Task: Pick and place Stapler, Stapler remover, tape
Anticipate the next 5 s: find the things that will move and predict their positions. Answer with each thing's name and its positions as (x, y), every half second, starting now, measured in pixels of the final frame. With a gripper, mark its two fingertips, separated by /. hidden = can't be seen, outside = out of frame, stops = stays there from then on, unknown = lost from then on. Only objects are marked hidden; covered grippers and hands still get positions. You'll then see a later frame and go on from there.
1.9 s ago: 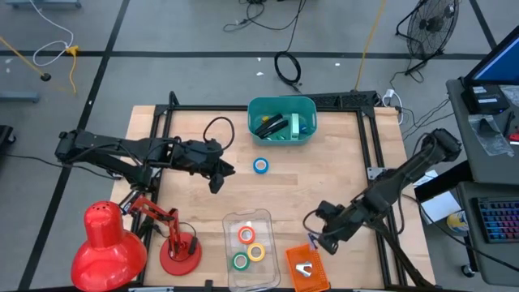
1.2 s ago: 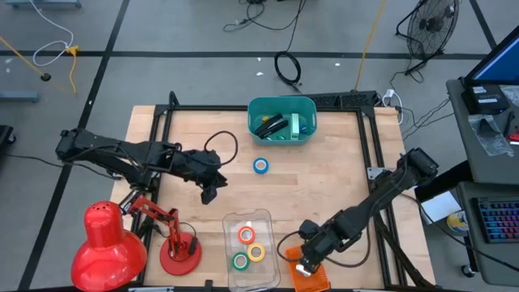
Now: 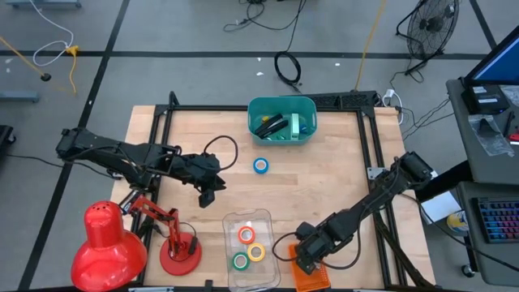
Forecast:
robot's left gripper: (225, 184)/(226, 188) (225, 184)/(226, 189) (225, 185)/(226, 189) (225, 184)/(226, 189) (233, 181)/(234, 185) (238, 169)/(239, 173) (243, 156)/(246, 158) (252, 151)/(261, 156) (253, 158)/(262, 163) (250, 161)/(259, 167) (251, 168)/(253, 169)
robot's right gripper: (313, 257)/(313, 257) (307, 257)/(307, 257) (307, 256)/(308, 254) (292, 266)/(294, 264) (239, 234)/(239, 233) (252, 176)/(252, 176) (301, 111)/(302, 111) (317, 132)/(321, 128) (310, 136)/(315, 131) (309, 143)/(314, 139) (306, 145)/(310, 141)

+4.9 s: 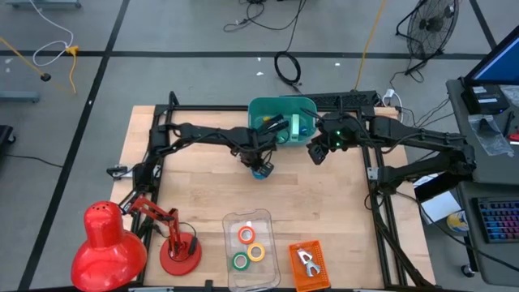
blue tape roll: (259, 171) (263, 162) (277, 131) (278, 130) (279, 129) (281, 129) (284, 128) (284, 135) (272, 168) (251, 216) (243, 256)
robot's left gripper: (252, 168)/(254, 169) (256, 159)/(257, 160) (274, 126)/(274, 127) (277, 122)/(278, 123) (272, 120)/(272, 121) (277, 120)/(277, 121) (285, 125)/(285, 126) (281, 124)/(282, 126) (231, 100)/(239, 105) (218, 138)/(223, 144) (205, 153)/(209, 159)
robot's right gripper: (307, 145)/(311, 141) (295, 152)/(298, 147) (286, 138)/(284, 134) (286, 136)/(284, 132) (286, 136)/(284, 132) (286, 135)/(284, 131) (286, 135)/(284, 131) (285, 134)/(285, 133) (284, 157)/(284, 156) (250, 221)/(250, 220) (236, 262)/(237, 261)

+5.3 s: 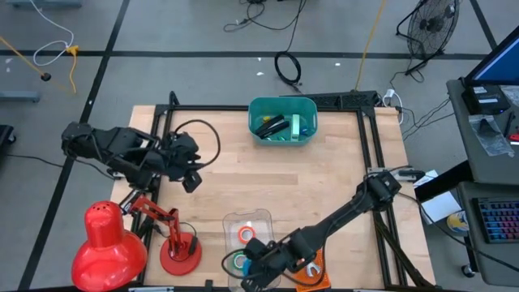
robot's left gripper: (201, 158)/(205, 165) (200, 163)/(204, 170) (199, 165)/(204, 171) (199, 166)/(203, 172) (199, 167)/(203, 173) (200, 167)/(204, 174) (201, 163)/(205, 170) (200, 166)/(205, 173) (201, 163)/(205, 170) (188, 212)/(189, 213) (209, 223)/(209, 224)
robot's right gripper: (249, 275)/(250, 274) (261, 279)/(262, 278) (265, 283)/(266, 281) (262, 278)/(266, 274) (249, 283)/(253, 278) (220, 254)/(222, 249) (261, 190)/(262, 190) (267, 203)/(267, 203) (270, 219)/(270, 219) (272, 195)/(272, 195) (273, 188)/(273, 188)

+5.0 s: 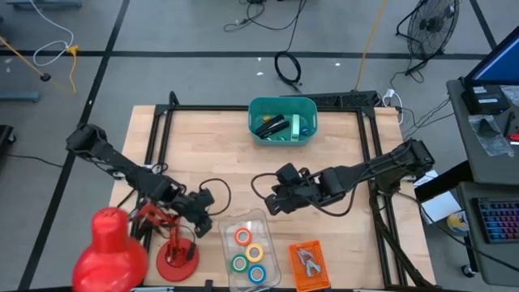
robot's left gripper: (209, 223)/(209, 224) (206, 226)/(206, 226) (207, 225)/(207, 225) (215, 228)/(215, 228) (225, 228)/(225, 228) (227, 225)/(227, 225) (223, 214)/(223, 214) (224, 212)/(224, 212) (223, 213)/(223, 213) (223, 214)/(223, 214) (225, 204)/(225, 204)
robot's right gripper: (273, 188)/(273, 188) (273, 189)/(273, 189) (273, 188)/(273, 188) (273, 188)/(273, 188) (273, 189)/(273, 189) (277, 189)/(277, 189) (321, 219)/(321, 219) (341, 263)/(341, 263) (331, 280)/(331, 280) (326, 279)/(326, 279) (329, 231)/(329, 231)

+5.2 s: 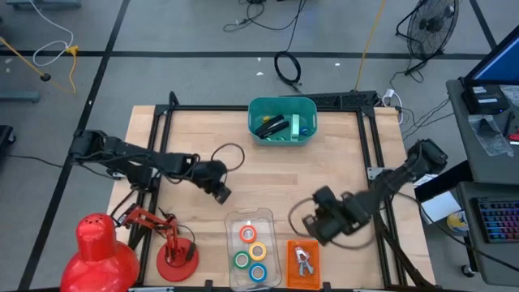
robot's left gripper: (228, 195)/(228, 195) (246, 163)/(246, 163) (261, 163)/(261, 163) (258, 165)/(258, 165) (247, 195)/(247, 195) (257, 208)/(257, 208) (263, 214)/(263, 214) (265, 213)/(265, 213) (267, 213)/(267, 213) (268, 211)/(268, 211) (273, 190)/(273, 190)
robot's right gripper: (320, 213)/(320, 213) (294, 174)/(294, 174) (303, 164)/(303, 164) (310, 156)/(310, 156) stops

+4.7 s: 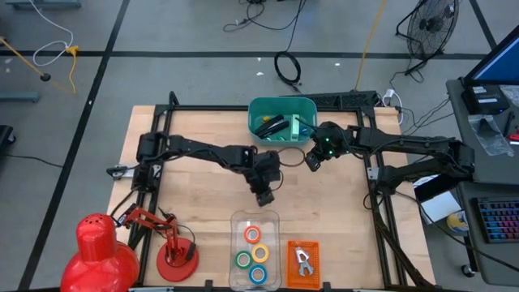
robot's left gripper: (270, 204)/(270, 204) (274, 181)/(274, 181) (283, 164)/(283, 164) (276, 144)/(276, 144) (275, 144)/(275, 144) (274, 145)/(274, 145) (274, 145)/(274, 145) (275, 145)/(275, 145) (276, 144)/(276, 144) (258, 143)/(258, 143) (221, 152)/(221, 152)
robot's right gripper: (307, 154)/(307, 154) (307, 154)/(307, 154) (299, 154)/(299, 154) (328, 151)/(328, 151) (329, 167)/(329, 167) (334, 177)/(334, 177) (328, 188)/(328, 188) (324, 188)/(324, 188) stops

